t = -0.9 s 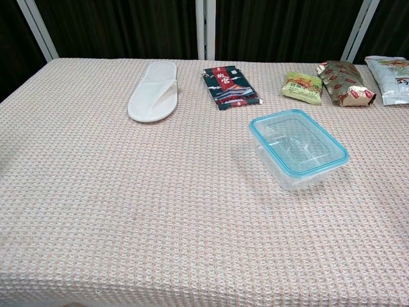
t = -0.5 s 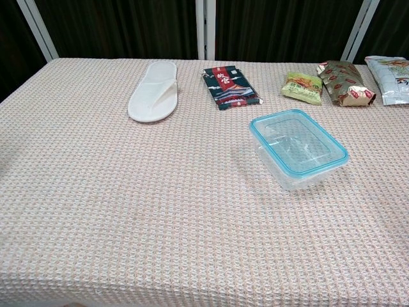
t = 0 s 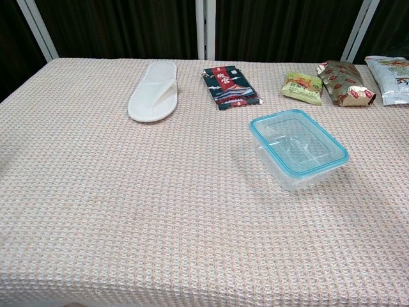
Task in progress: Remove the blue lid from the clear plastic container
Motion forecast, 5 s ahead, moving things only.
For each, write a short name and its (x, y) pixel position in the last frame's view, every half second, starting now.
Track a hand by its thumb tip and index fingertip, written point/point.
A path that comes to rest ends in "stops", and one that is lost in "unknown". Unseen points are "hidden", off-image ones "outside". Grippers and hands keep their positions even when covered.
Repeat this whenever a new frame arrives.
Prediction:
blue lid: (298, 142) (270, 141) (244, 139) (244, 139) (252, 143) (260, 152) (261, 155) (261, 155) (259, 147) (256, 145) (259, 143)
clear plastic container: (297, 151) (270, 149) (243, 148) (243, 148) (252, 152) (260, 160) (261, 163) (261, 163) (259, 155) (256, 153) (258, 152)
left robot hand: outside outside outside outside outside outside (118, 177)/(187, 93) (211, 205)/(283, 129) (230, 184)/(279, 112) (220, 175)/(260, 107) (226, 175)/(259, 114)
right robot hand: outside (309, 165)/(258, 93) (230, 198)/(174, 118) (244, 130)/(205, 108) (270, 102)/(241, 112) (308, 91)/(282, 87) outside outside outside outside outside

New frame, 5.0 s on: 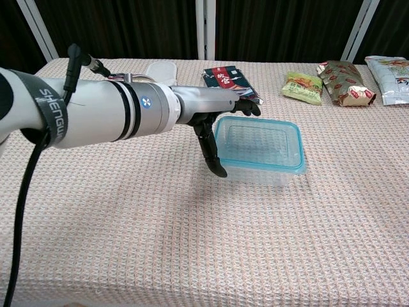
blue lid: (259, 143) (257, 141) (256, 142) (256, 143) (256, 142) (256, 139) (256, 139) (257, 136) (257, 133) (258, 126) (264, 97)
left robot hand: (226, 175)/(259, 114) (226, 172)/(252, 116) (225, 174)/(252, 117) (225, 175)/(252, 119) (225, 176)/(252, 119) (224, 176)/(251, 119) (224, 177)/(252, 119) (225, 178)/(254, 120) (223, 175)/(255, 111) (209, 169)/(246, 101) (180, 151)/(217, 81)
right robot hand: outside outside outside (299, 173)/(276, 80) (292, 173)/(270, 78) (292, 167)/(271, 69) (294, 161)/(276, 62) (294, 147)/(286, 103) (294, 138)/(290, 131) (294, 127)/(291, 119) (302, 90)/(299, 82)

